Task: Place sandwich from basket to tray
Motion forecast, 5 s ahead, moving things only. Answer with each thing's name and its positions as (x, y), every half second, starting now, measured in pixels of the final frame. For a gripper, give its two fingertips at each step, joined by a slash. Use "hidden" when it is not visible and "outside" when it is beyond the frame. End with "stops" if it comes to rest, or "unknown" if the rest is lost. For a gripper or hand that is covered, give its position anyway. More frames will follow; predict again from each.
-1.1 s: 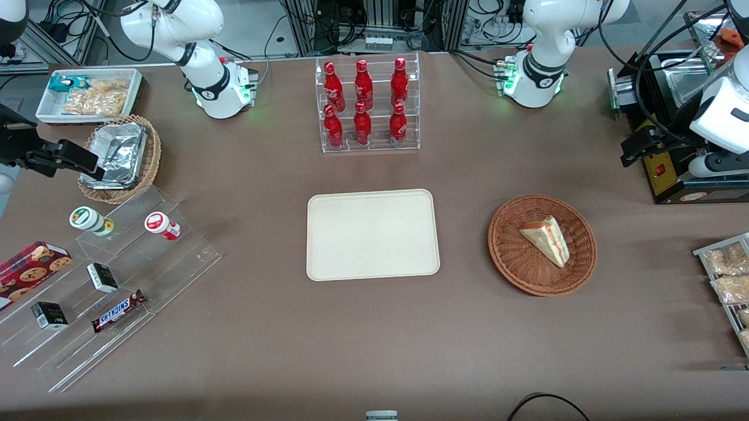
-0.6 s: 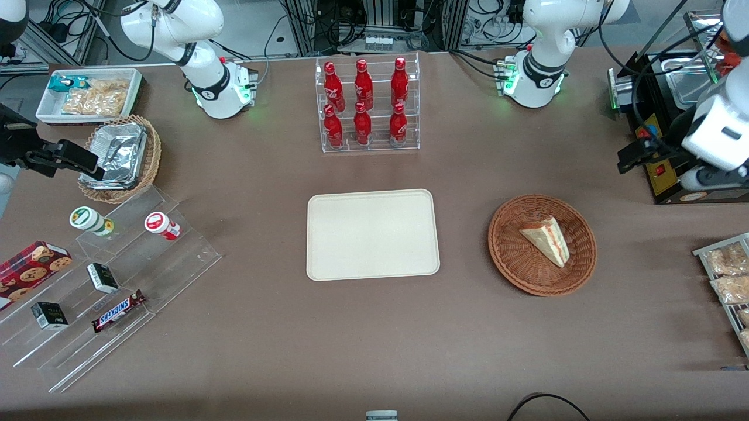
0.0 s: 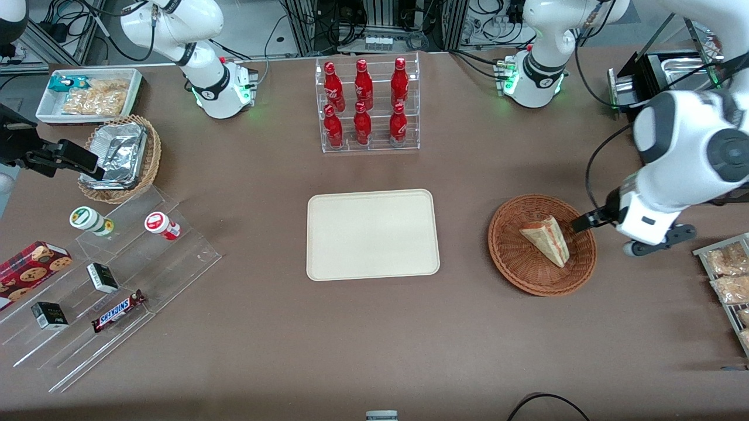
triangular sandwich: (547, 240) (547, 240) (547, 240) (547, 239) (542, 234) (501, 229) (423, 231) (378, 231) (376, 230) stops
gripper: (576, 228)/(611, 215) (543, 232)/(567, 212) (539, 239)/(561, 219) (539, 244)/(553, 230) (558, 222)/(565, 217) (476, 219)/(485, 215) (390, 219)/(396, 218) (376, 217)/(381, 217) (367, 220)/(379, 220) (368, 215)/(402, 209) (464, 207)/(500, 189)

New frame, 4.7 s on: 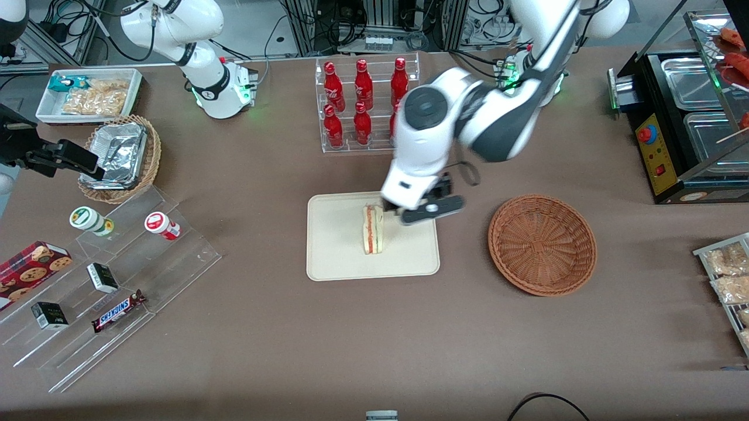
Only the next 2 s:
gripper: (400, 213)/(436, 202) (511, 195)/(549, 176) (582, 168)/(627, 157) (621, 155)/(668, 149) unknown

